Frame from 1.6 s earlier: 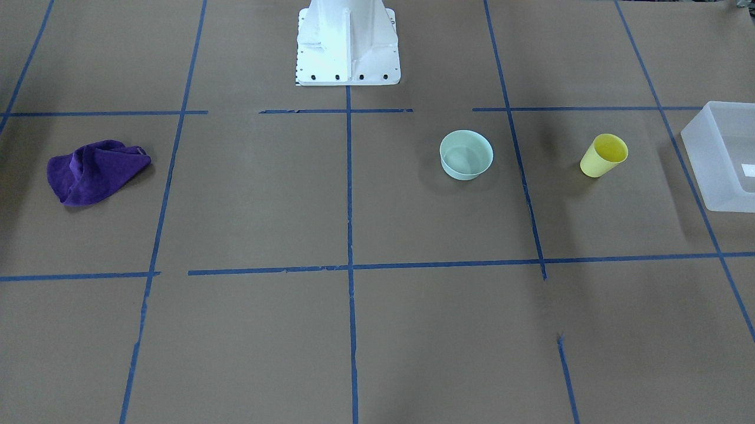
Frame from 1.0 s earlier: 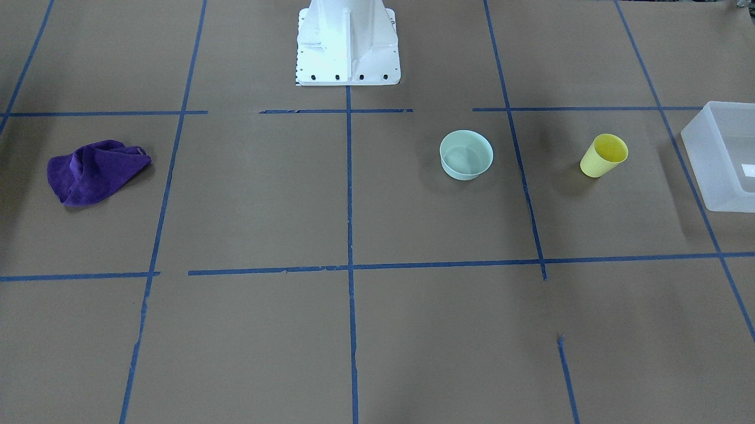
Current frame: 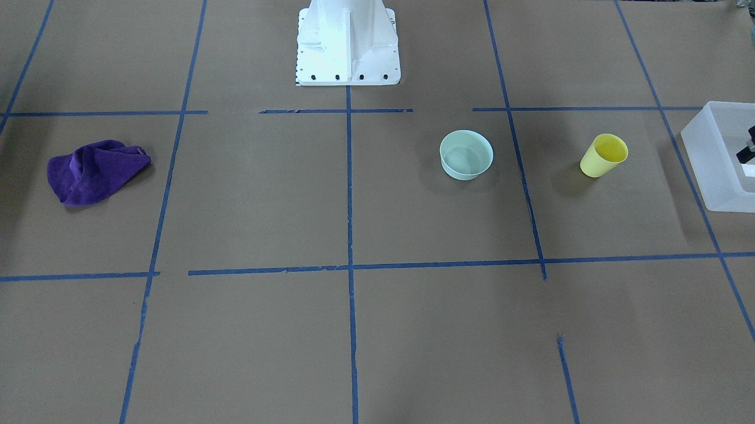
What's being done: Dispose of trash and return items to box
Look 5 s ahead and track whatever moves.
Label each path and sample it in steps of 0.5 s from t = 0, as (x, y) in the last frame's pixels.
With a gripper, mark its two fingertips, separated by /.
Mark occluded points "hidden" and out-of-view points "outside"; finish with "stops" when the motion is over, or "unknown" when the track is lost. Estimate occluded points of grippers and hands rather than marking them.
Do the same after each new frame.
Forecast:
yellow cup: (604, 155) (604, 155) (604, 155) (604, 155) (604, 155) (604, 152) (605, 140) (613, 137) (639, 141) (695, 149) (744, 157)
robot's left gripper: outside/(741, 160) (697, 157)/(661, 150) (656, 154)/(621, 149) (640, 154)/(605, 149) (636, 157)/(605, 153) (618, 158)/(615, 158) (616, 143)/(615, 142) (624, 140)/(623, 139) (646, 146)/(645, 145) (720, 153)/(719, 153) outside
robot's right gripper: outside outside outside outside outside outside outside outside (22, 178)/outside (76, 172)/(32, 170) (100, 161)/(57, 160)

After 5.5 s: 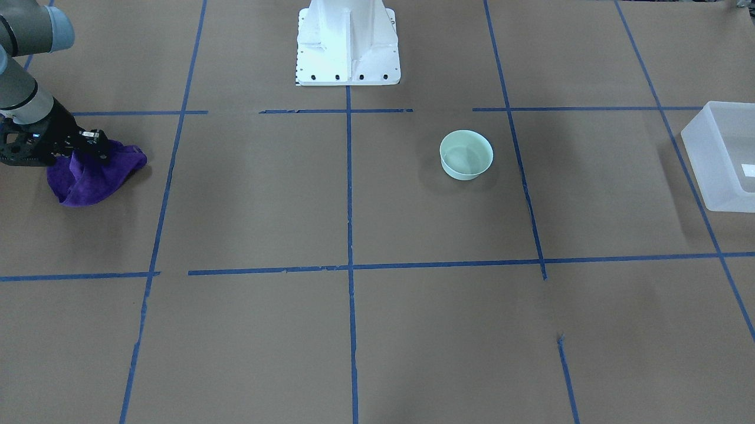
purple cloth: (93, 172) (94, 167) (71, 154) (45, 142) (23, 130) (2, 119) hidden hidden hidden hidden hidden
robot's left gripper: outside outside outside outside outside outside (754, 153)/(753, 153) outside/(744, 153) outside/(754, 141) outside outside/(717, 136)
robot's right gripper: (99, 159)/(70, 158) (83, 151)/(81, 151) (63, 136)/(61, 136) (35, 116)/(32, 116) outside outside outside outside outside outside outside

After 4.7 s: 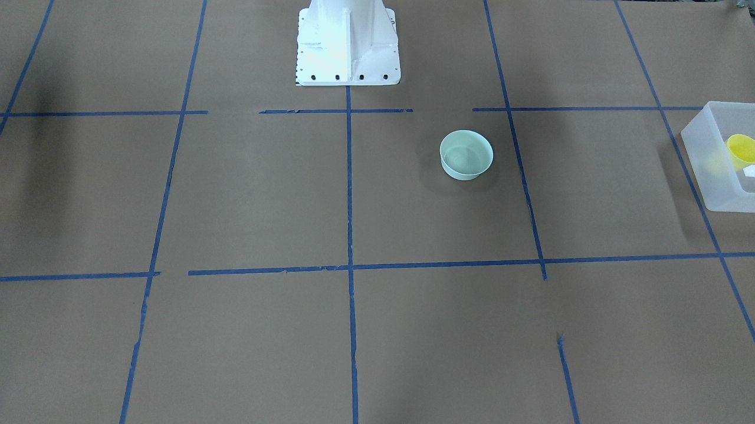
pale green bowl: (466, 154) (466, 154) (466, 154) (466, 154) (466, 154) (466, 154) (464, 153) (458, 149) (469, 146) (518, 148) (567, 149)
robot's left gripper: outside (725, 146)/(680, 140) (638, 145)/(602, 139) (599, 142)/(565, 138) (536, 144)/(504, 141) (511, 153)/(479, 152) (500, 155)/(471, 155) (481, 159)/(474, 159) (477, 138)/(476, 138) (516, 139)/(515, 139) (590, 150)/(589, 150)

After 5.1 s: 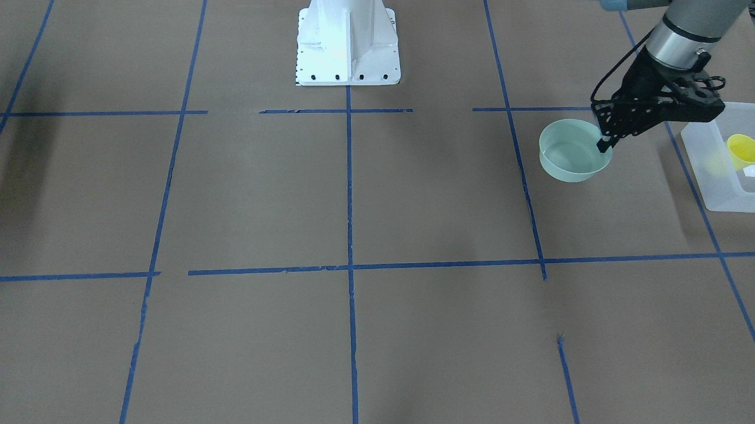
robot's left gripper: (602, 150)/(601, 150) (711, 161)/(710, 161) outside outside outside outside outside outside outside outside outside

